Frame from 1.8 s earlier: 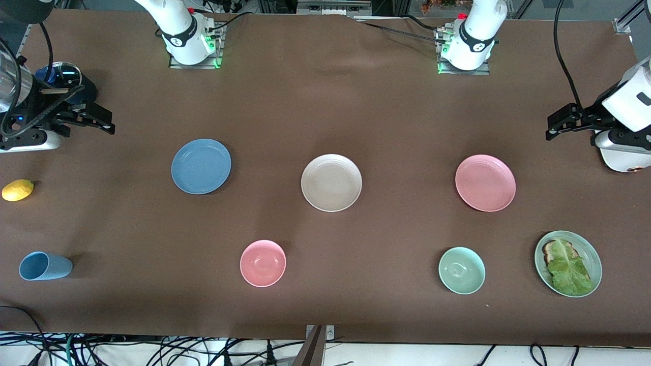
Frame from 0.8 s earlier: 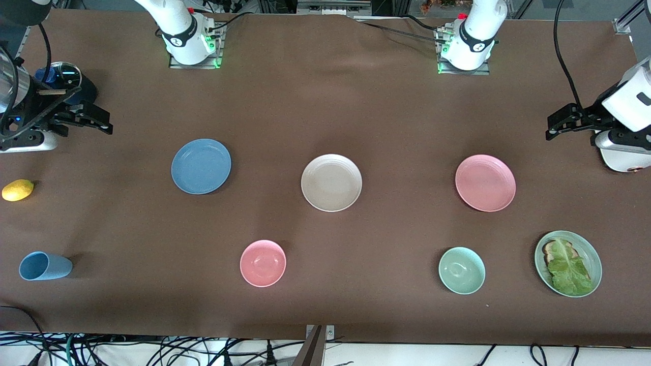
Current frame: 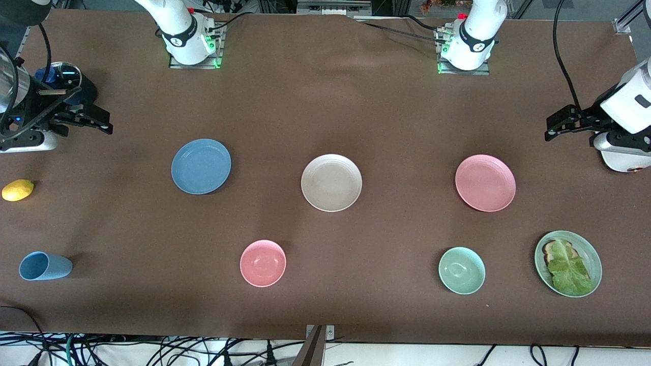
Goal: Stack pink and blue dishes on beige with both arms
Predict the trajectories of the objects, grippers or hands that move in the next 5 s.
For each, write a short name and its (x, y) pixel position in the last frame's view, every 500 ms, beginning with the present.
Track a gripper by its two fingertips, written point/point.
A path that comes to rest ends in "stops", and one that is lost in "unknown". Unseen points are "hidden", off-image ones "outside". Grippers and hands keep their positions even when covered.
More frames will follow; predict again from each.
pink plate: (485, 183) (485, 183) (485, 183) (485, 183) (485, 183) (485, 183) (485, 183) (485, 183) (485, 183) (484, 176) (466, 177)
robot's left gripper: (547, 137)/(589, 142) (547, 137)/(589, 142) (547, 137)/(588, 142) (530, 149)/(568, 154) (530, 174)/(562, 176) (513, 182)/(542, 187) (502, 175)/(529, 182) (504, 168)/(530, 173) (500, 170)/(522, 173) (509, 175)/(512, 175) (502, 179)/(503, 180)

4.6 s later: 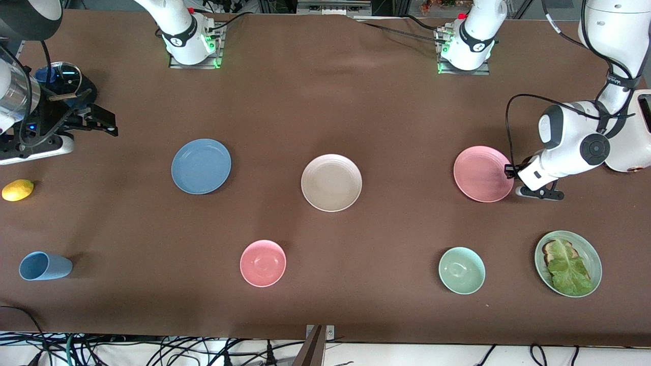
pink plate: (483, 174) (461, 178) (427, 182) (378, 178) (342, 175) (334, 177) stops
robot's left gripper: (509, 176)/(512, 177) (496, 179)/(497, 179) (456, 178)/(457, 178) (404, 171)/(406, 171) (368, 171)/(370, 171) (358, 171)/(360, 171) (352, 173)/(367, 173) (360, 185)/(387, 183) (392, 190)/(420, 186) (441, 194)/(470, 191) (478, 187)/(509, 182)
robot's right gripper: (75, 140)/(115, 132) (74, 137)/(114, 129) (74, 137)/(114, 129) (74, 138)/(114, 130) (75, 138)/(114, 130) (75, 138)/(114, 130) (75, 138)/(114, 130) (78, 140)/(117, 132) (96, 156)/(132, 149) (114, 165)/(145, 161) (129, 168)/(158, 164)

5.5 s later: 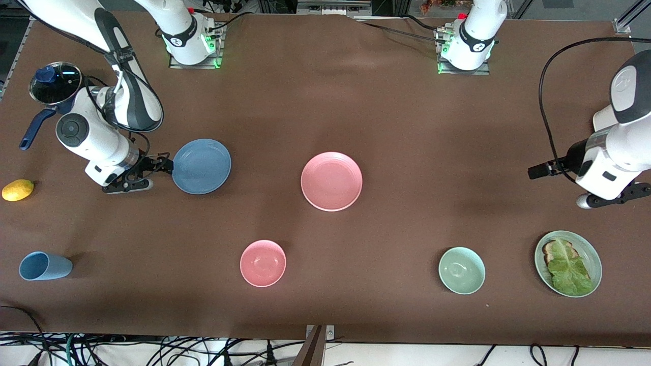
blue plate: (201, 166) (201, 166) (201, 166) (202, 166) (203, 167) (203, 169) (203, 170) (258, 169) (284, 170) (309, 171) (334, 172)
robot's left gripper: (531, 174)/(565, 166) (557, 155)/(594, 150) (562, 138)/(604, 135) (553, 134)/(595, 135) stops
robot's right gripper: (142, 175)/(169, 172) (148, 174)/(174, 171) (157, 172)/(178, 170) (164, 172)/(175, 170) (172, 171)/(176, 171) (173, 171)/(174, 171) (166, 172)/(168, 172) (218, 167)/(220, 167) (285, 162)/(287, 162) (300, 164)/(302, 164) (303, 163)/(305, 163)

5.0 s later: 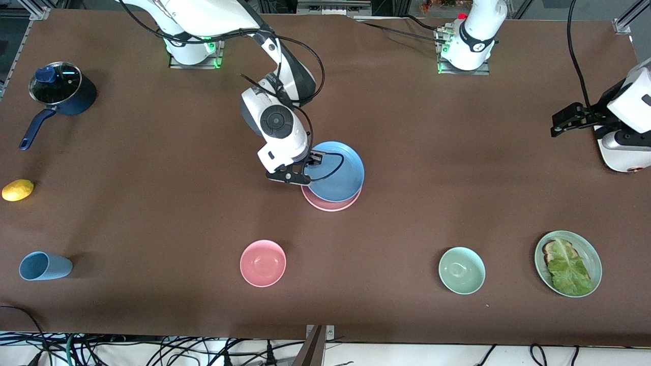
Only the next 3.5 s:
robot's right gripper: (303, 163)/(305, 163) (303, 166)/(304, 167) (299, 167)/(306, 168) (281, 172)/(308, 178) (199, 180)/(232, 184) (138, 163)/(174, 165) (90, 139)/(127, 140) (70, 126)/(109, 128)

